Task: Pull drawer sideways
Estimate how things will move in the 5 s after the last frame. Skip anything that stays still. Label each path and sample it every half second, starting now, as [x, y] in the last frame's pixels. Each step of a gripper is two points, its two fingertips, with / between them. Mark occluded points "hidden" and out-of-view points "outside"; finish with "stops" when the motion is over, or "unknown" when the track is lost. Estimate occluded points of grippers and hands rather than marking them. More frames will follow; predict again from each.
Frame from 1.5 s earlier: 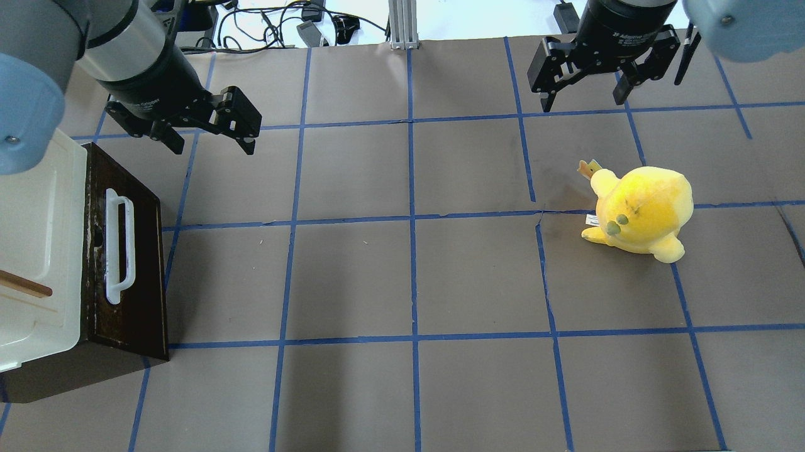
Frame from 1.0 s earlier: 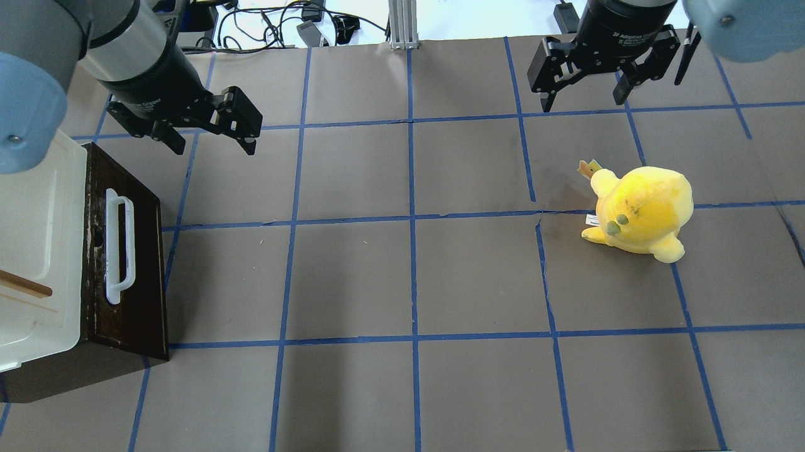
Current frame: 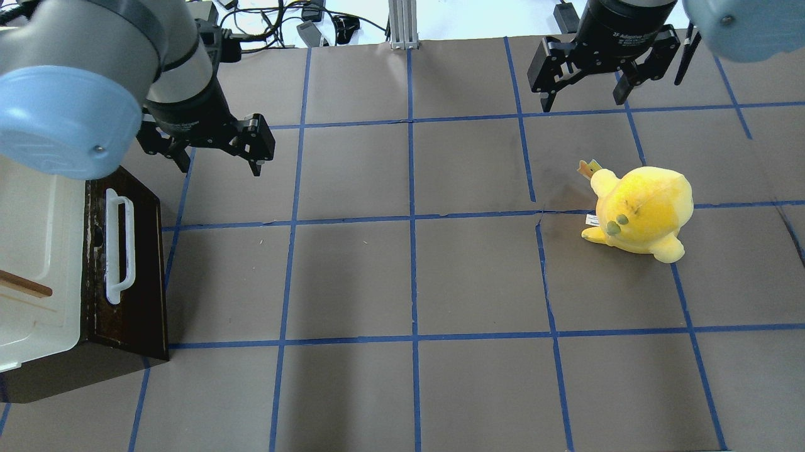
robot's left gripper: [191, 162]/[255, 163] [201, 181]/[263, 184] [170, 192]/[230, 204] [143, 190]/[202, 208] [135, 185]/[193, 205] [119, 184]/[173, 209] [108, 204]/[157, 229] [117, 212]/[158, 234] [116, 215]/[152, 235] stops

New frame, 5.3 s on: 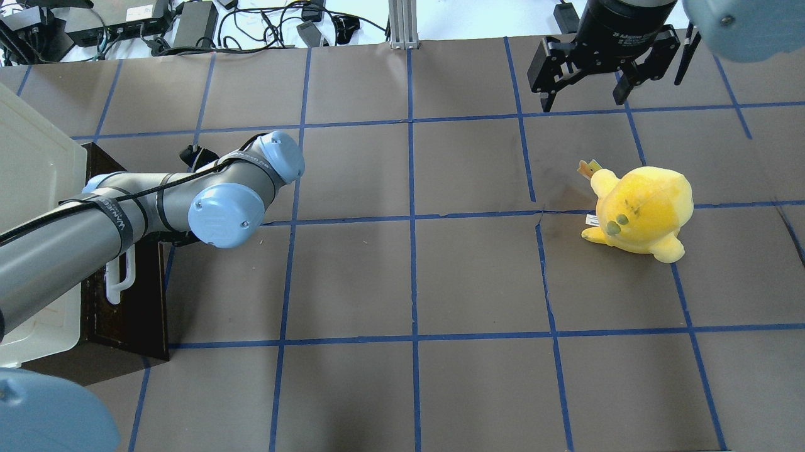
robot's left gripper: [113, 221]/[146, 240] [110, 221]/[143, 241] [104, 226]/[134, 244] [106, 229]/[131, 245] [108, 227]/[133, 242] [110, 229]/[132, 243] [112, 231]/[130, 242] [116, 233]/[128, 240] [118, 233]/[129, 240] [119, 229]/[131, 236] [129, 230]/[141, 237]

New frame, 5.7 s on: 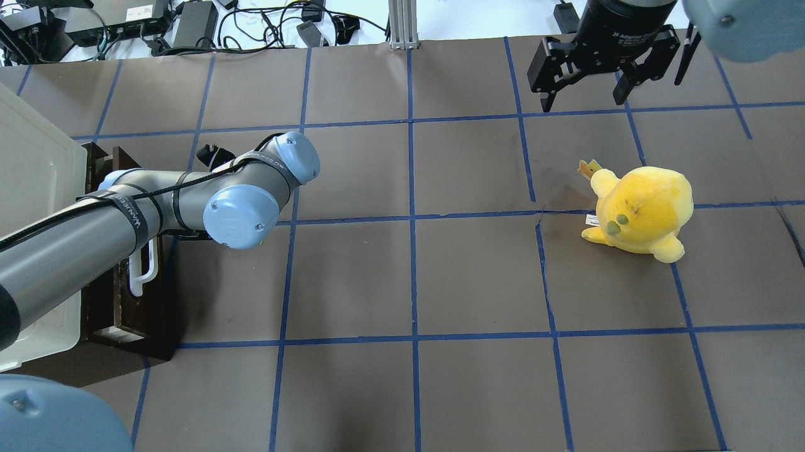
dark wooden drawer with white handle: [93, 251] [102, 249] [109, 248] [117, 247] [123, 245] [127, 245] [130, 244] stops
robot's left gripper: [138, 228]/[150, 235] [146, 222]/[157, 229] [154, 223]/[166, 230] [160, 223]/[172, 230] [169, 219]/[180, 226] [174, 218]/[185, 225] [178, 218]/[189, 225] [179, 218]/[191, 225] [176, 215]/[196, 227] [190, 210]/[229, 230] [239, 203]/[287, 217]

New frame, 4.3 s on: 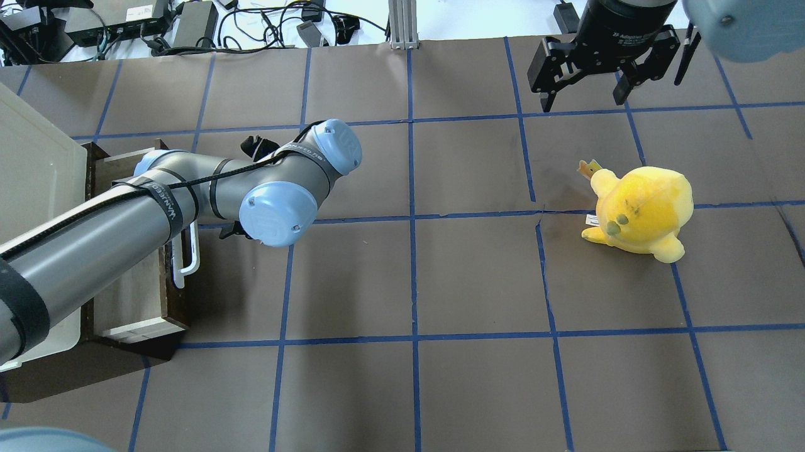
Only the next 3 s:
robot's left gripper: [181, 215]/[209, 231] [222, 206]/[268, 222] [255, 198]/[307, 207] [233, 185]/[293, 187] [195, 161]/[260, 161] [187, 150]/[251, 153] [187, 145]/[252, 148]

